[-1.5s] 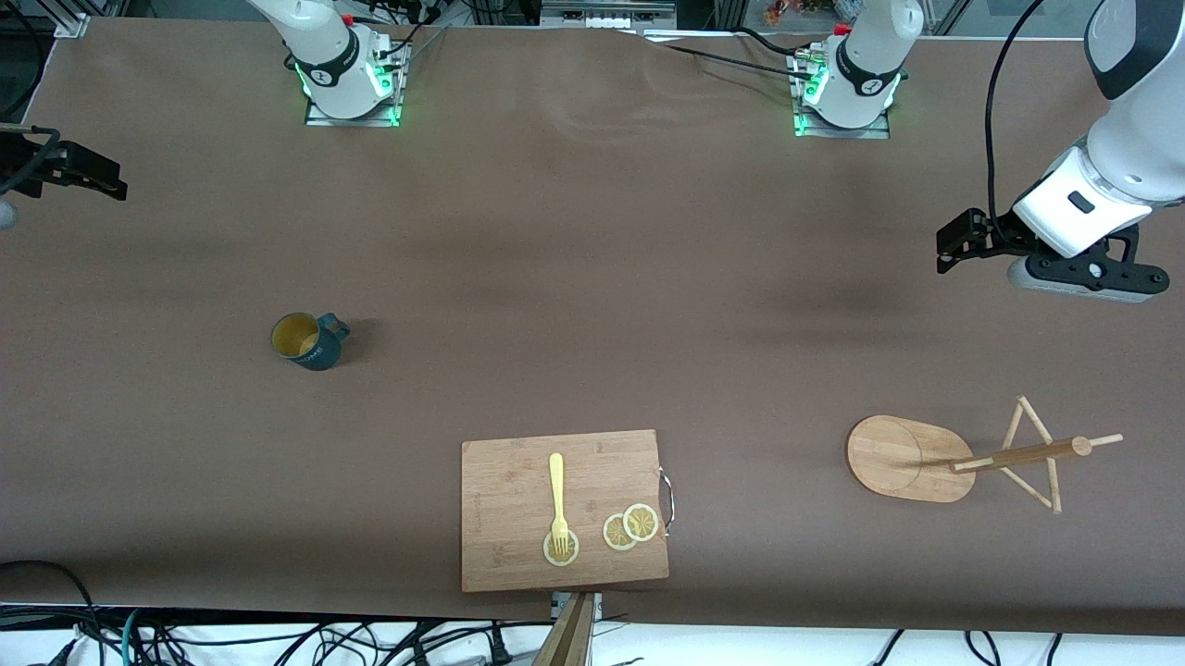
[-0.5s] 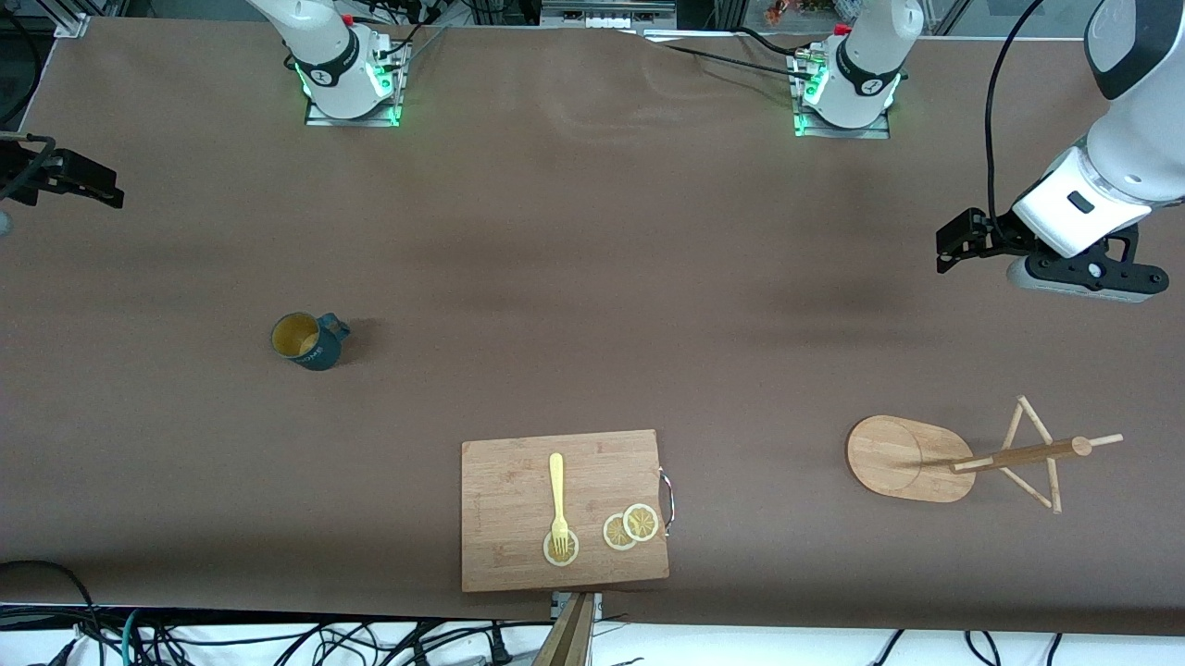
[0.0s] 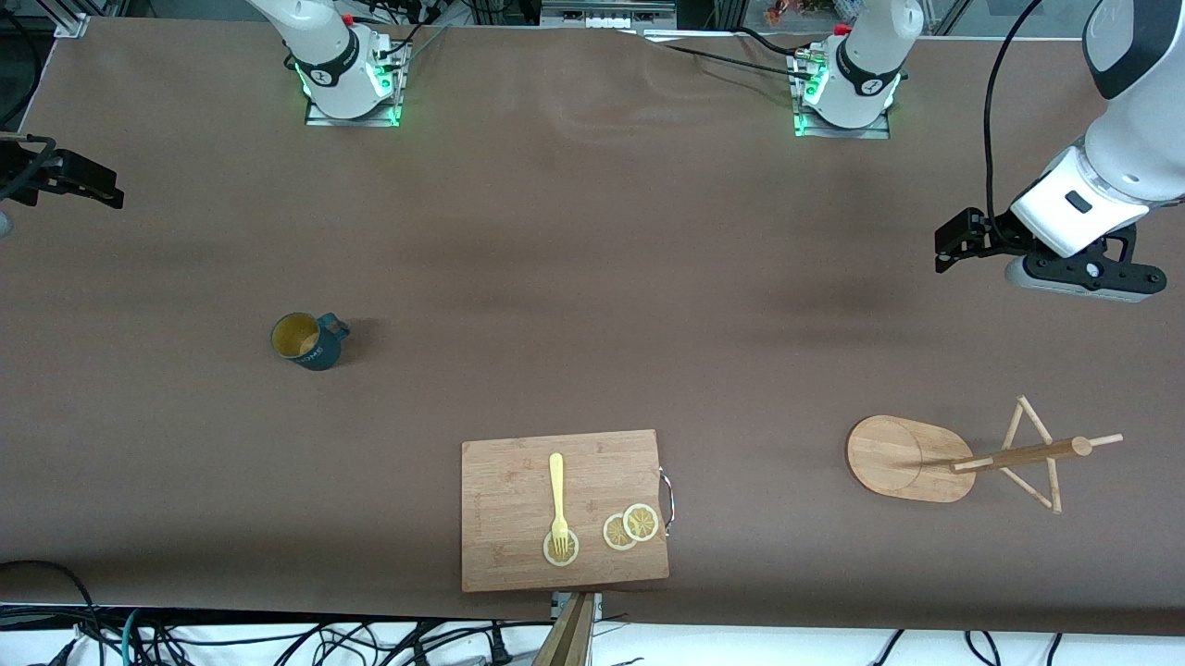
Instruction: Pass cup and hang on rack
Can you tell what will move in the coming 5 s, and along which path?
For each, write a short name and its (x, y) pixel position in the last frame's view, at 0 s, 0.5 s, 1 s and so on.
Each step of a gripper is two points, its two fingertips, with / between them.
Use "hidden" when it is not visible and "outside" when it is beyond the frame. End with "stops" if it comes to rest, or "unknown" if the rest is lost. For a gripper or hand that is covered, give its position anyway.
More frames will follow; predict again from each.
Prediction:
teal mug with yellow inside: (307, 340) (307, 340) (307, 340) (307, 340) (307, 340) (307, 340) (307, 342) (307, 344) (318, 350) (374, 356) (466, 353)
robot's right gripper: (39, 198)/(117, 201) (46, 204)/(124, 207) (78, 240)/(149, 243) (154, 301)/(215, 300) (214, 337)/(268, 333) (238, 344)/(289, 338) (240, 352)/(290, 340) (258, 350)/(280, 344) (280, 349)/(282, 349) (322, 361)/(324, 361) (429, 351)/(431, 351)

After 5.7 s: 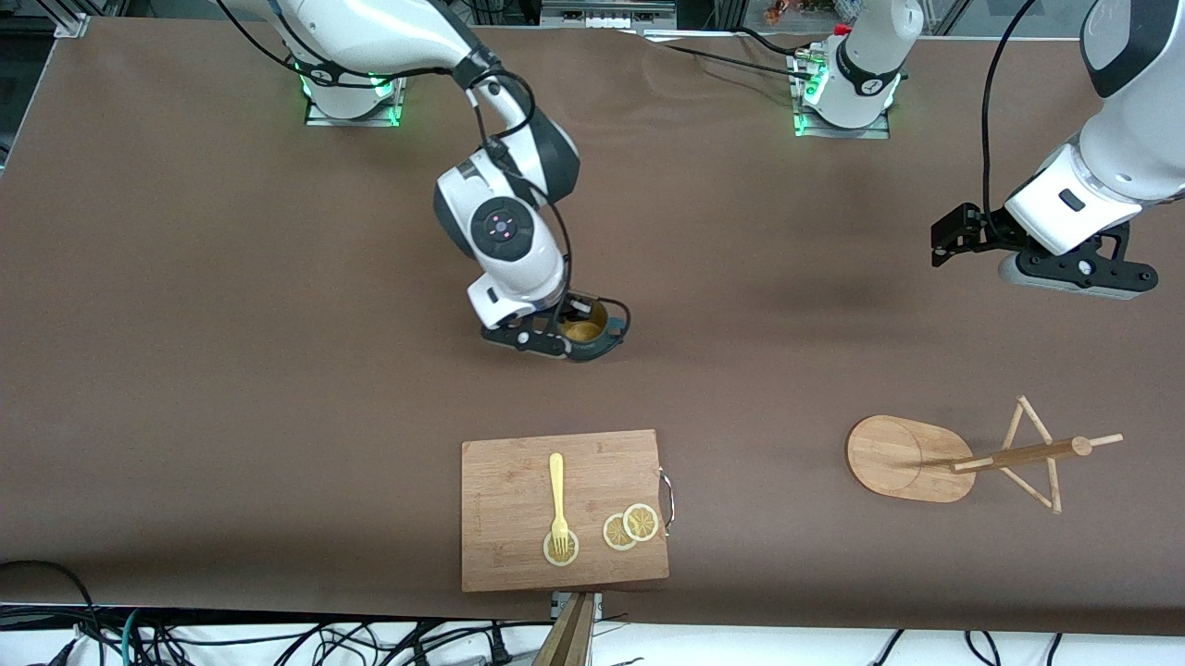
teal mug with yellow inside: (587, 329) (643, 296) (656, 292) (668, 289) stops
robot's left gripper: (937, 259)/(1008, 270) (936, 259)/(1007, 270) (929, 248)/(999, 259) (926, 245)/(995, 258) (915, 228)/(980, 252) (943, 220)/(994, 260) (1004, 229)/(1024, 282) (972, 250)/(978, 306) (826, 280)/(823, 332) (740, 278)/(742, 327) (704, 281)/(708, 326)
robot's right gripper: (558, 319)/(560, 319) (612, 286)/(614, 286) (633, 274)/(635, 275) (642, 277)/(646, 278) (628, 269)/(667, 276) (548, 297)/(604, 298) (440, 339)/(501, 330) (282, 359)/(347, 351) (132, 321)/(205, 319) (47, 261)/(123, 258) outside/(71, 218)

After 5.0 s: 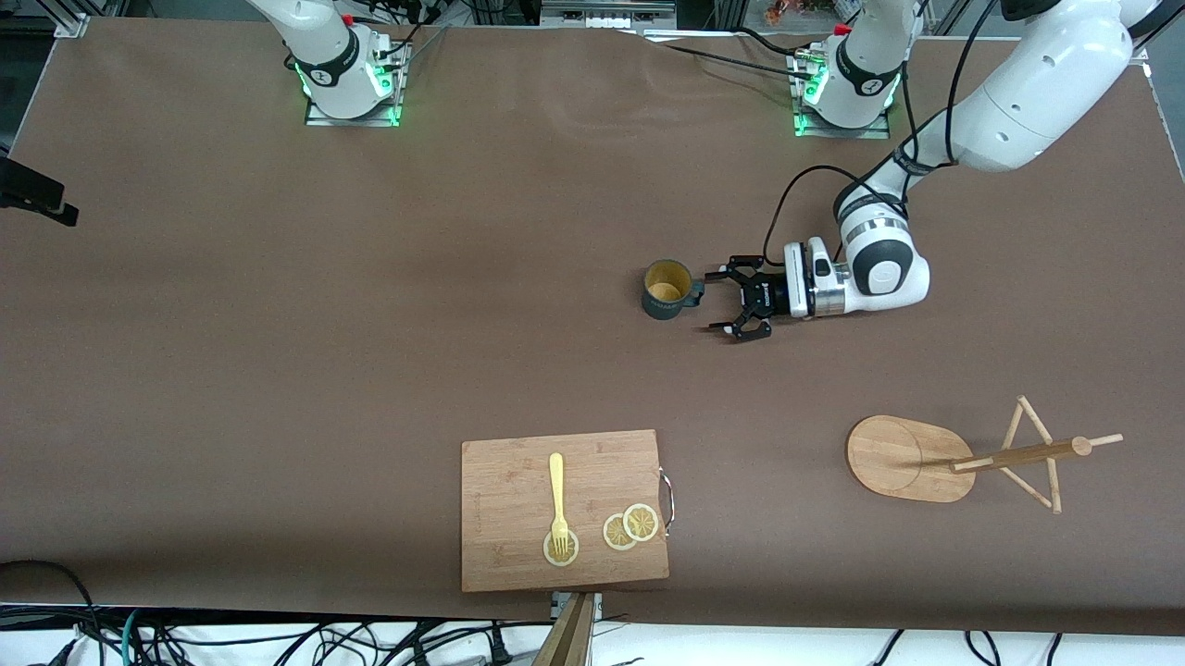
teal mug with yellow inside: (668, 289) (668, 289) (669, 290) (672, 294) (725, 301) (816, 300) (903, 306) (962, 335) (994, 358) (1002, 375) (1005, 392)
robot's left gripper: (706, 281)/(710, 326) (696, 284)/(699, 322) (688, 295)/(689, 306) (694, 301)/(695, 311) (740, 302)/(740, 314) (837, 298)/(836, 309) (930, 299)/(925, 307) (985, 323)/(976, 328) (1015, 345)/(1004, 346) (1027, 369)/(1015, 369) (1032, 381)/(1019, 381)
robot's right gripper: outside/(73, 219) (17, 211)/(99, 213) stops

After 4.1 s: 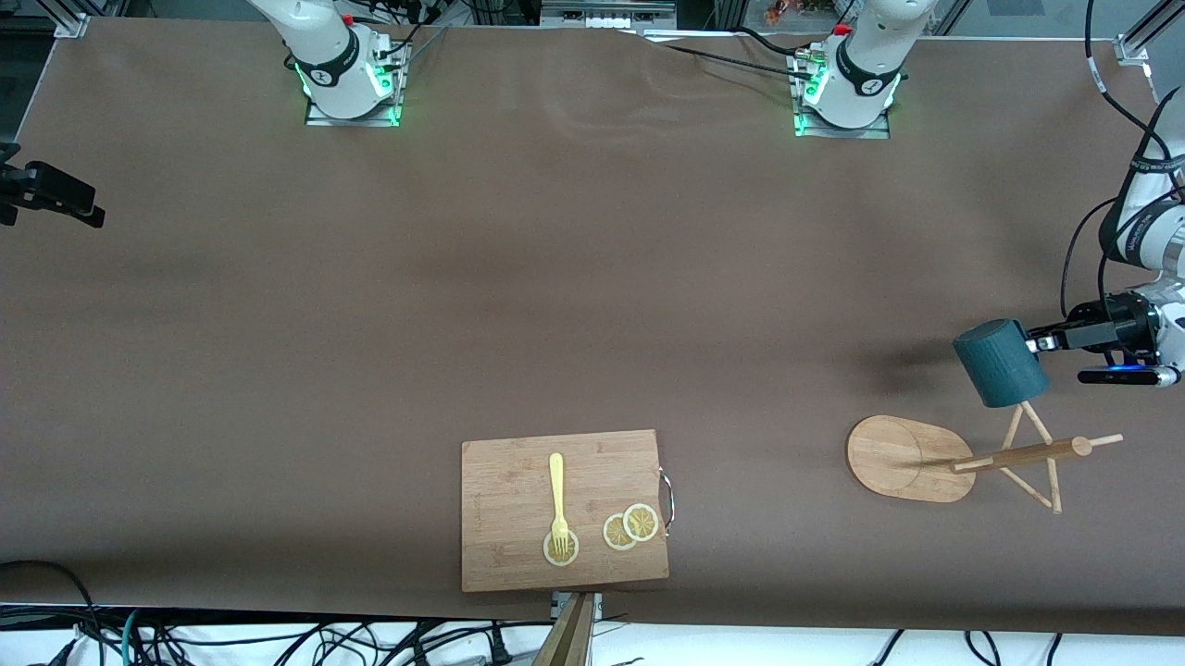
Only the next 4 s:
teal mug with yellow inside: (1000, 363) (1003, 379) (1006, 396) (1009, 413) stops
robot's left gripper: (1021, 348)/(1009, 348) (1030, 376)/(1017, 376) (1033, 382)/(1020, 382) (1046, 385)/(1017, 385) (1059, 346)/(1024, 351) (1037, 312)/(1054, 324) (945, 298)/(1008, 313) (911, 265)/(989, 278) (936, 243)/(1010, 250)

